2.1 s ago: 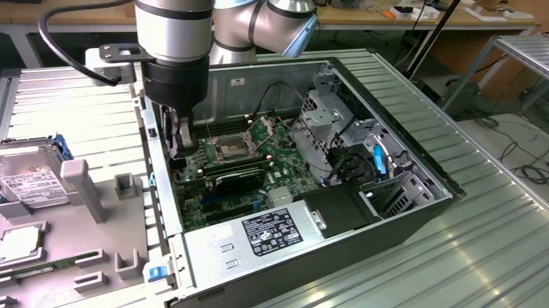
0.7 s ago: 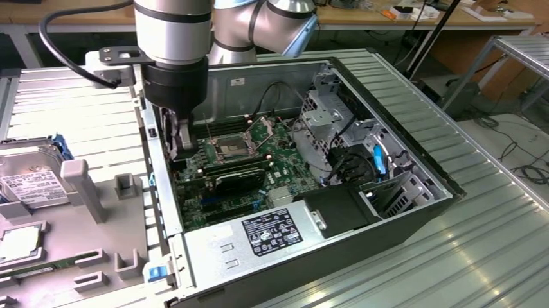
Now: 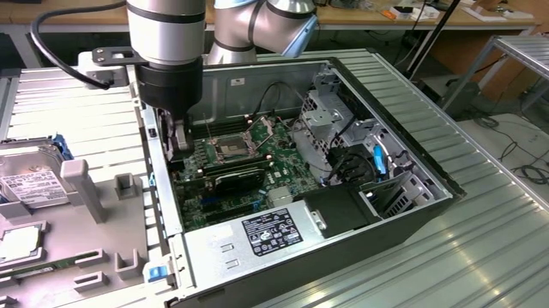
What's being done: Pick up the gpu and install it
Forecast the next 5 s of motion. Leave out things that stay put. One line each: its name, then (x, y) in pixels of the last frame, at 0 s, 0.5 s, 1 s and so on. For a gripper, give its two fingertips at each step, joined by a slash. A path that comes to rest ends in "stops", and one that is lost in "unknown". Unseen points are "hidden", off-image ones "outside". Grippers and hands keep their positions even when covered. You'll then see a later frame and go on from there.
gripper: (173, 167)/(173, 167) (174, 168)/(174, 168) (176, 169)/(176, 170) (187, 168)/(187, 168) (200, 166)/(201, 166) (210, 169)/(210, 169) (218, 170)/(218, 170) (218, 173)/(218, 173) stops

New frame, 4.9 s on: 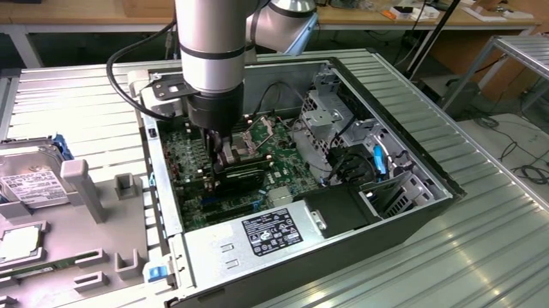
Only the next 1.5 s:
gripper: (218, 176)/(218, 176) (218, 176)/(218, 176) (217, 169)/(217, 169) (216, 161)/(217, 161)

